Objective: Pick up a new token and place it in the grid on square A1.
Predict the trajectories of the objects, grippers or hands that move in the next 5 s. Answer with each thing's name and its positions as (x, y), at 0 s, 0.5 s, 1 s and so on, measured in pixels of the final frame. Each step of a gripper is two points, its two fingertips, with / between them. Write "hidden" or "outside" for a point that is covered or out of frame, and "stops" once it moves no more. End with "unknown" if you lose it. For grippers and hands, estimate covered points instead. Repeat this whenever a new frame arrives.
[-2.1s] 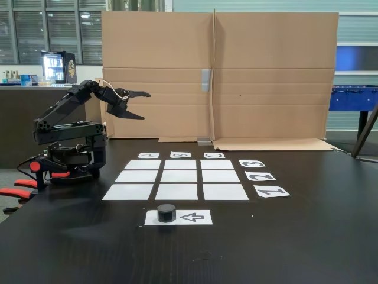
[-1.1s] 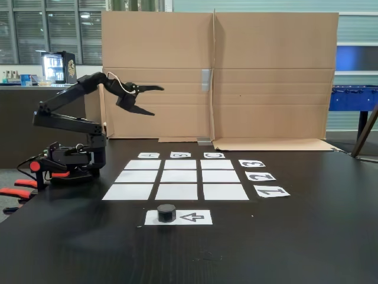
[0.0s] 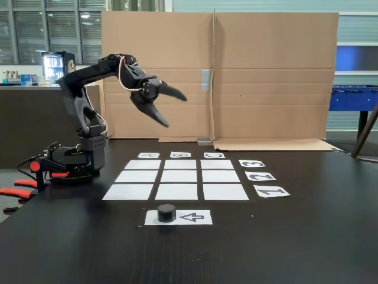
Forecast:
black robot gripper: (168, 127)/(187, 100) (158, 149)/(182, 133) (150, 168)/(177, 159) (143, 185)/(172, 181) (146, 195)/(177, 193) (154, 198)/(186, 198) (152, 202)/(184, 203) (146, 209)/(178, 211) (151, 212)/(182, 212) (157, 212)/(188, 212) (158, 210)/(188, 211)

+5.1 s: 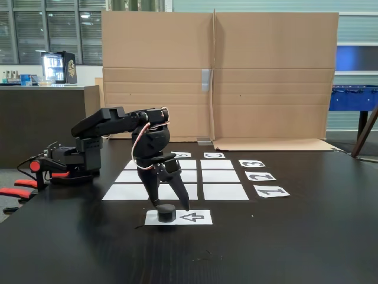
black cylindrical token: (167, 213) (167, 213) (167, 213) (167, 213) (167, 213) (167, 211) (167, 204) (168, 196) (169, 177) (171, 151) (140, 149)
black robot gripper: (158, 209)/(187, 211) (154, 213)/(180, 214) (152, 214)/(175, 217) (154, 213)/(176, 216) (155, 213)/(177, 215) (156, 212)/(176, 214) (158, 205)/(176, 207) (159, 197)/(176, 200) (162, 179)/(177, 181) (164, 154)/(179, 153) (133, 150)/(148, 150)

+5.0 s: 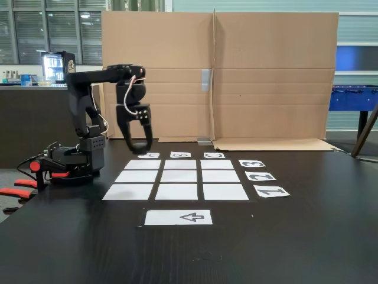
black cylindrical token: (140, 149) (127, 165) (121, 177) (123, 185) (126, 185) stops
black robot gripper: (133, 150)/(148, 150) (118, 166)/(136, 168) (113, 178)/(131, 179) (115, 187)/(133, 187) (118, 188)/(136, 188) (121, 189)/(139, 188) (120, 190)/(142, 188) (118, 190)/(144, 188) (120, 179)/(149, 173) (124, 160)/(155, 149) (152, 139)/(176, 121)

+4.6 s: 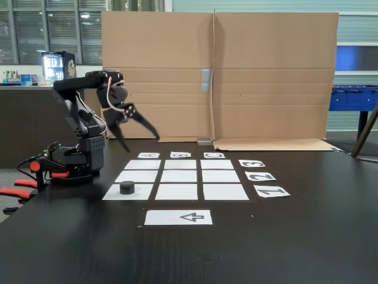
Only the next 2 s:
black robot gripper: (129, 151)/(159, 140) (158, 135)/(181, 116) (182, 123)/(198, 97) (187, 123)/(201, 97) (191, 123)/(203, 97)

